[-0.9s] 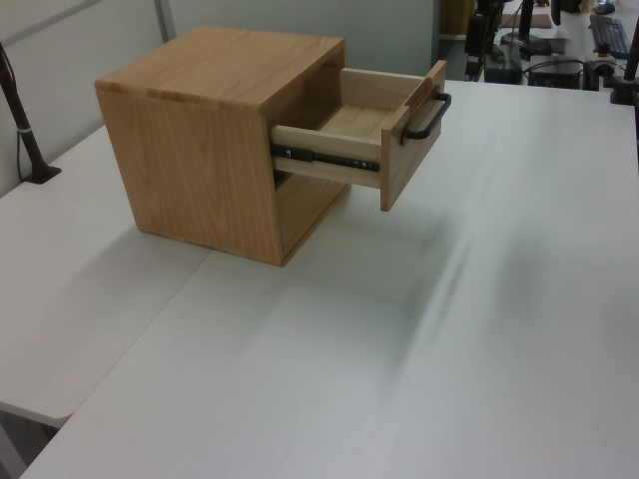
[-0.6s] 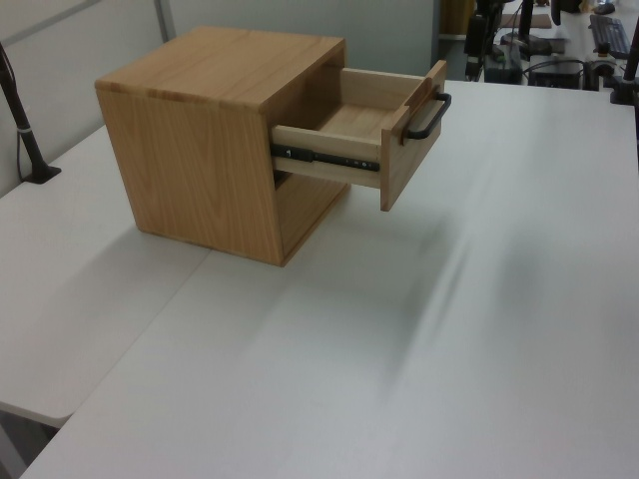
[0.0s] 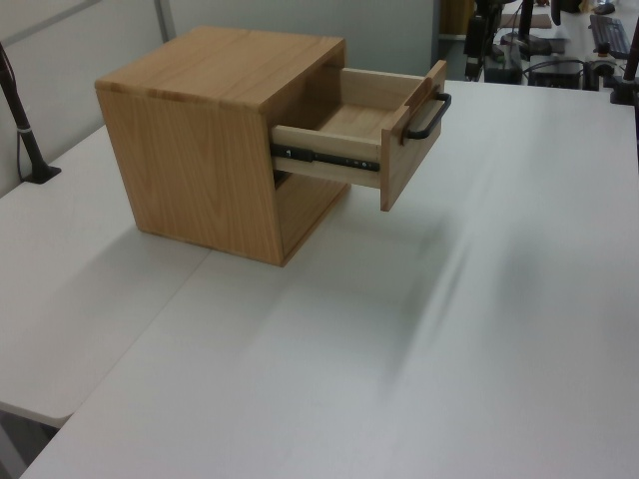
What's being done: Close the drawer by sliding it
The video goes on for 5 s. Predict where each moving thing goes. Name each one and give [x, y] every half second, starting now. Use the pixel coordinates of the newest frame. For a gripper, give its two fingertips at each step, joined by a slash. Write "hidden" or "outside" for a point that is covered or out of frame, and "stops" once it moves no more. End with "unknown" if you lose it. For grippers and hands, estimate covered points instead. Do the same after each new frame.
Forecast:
wooden drawer with black handle: [361, 128] [361, 128] [361, 128] [358, 127] [334, 124] [295, 118] [266, 114] stops
gripper: [484, 56]/[471, 76] [482, 68]/[486, 89] [485, 102]/[486, 112] [455, 128]/[455, 129] [424, 135]/[423, 136] [374, 118]/[374, 119] [344, 107]/[344, 107] [345, 100]/[344, 100] [404, 88]/[401, 90] [484, 58]/[457, 75] [498, 35]/[476, 52]

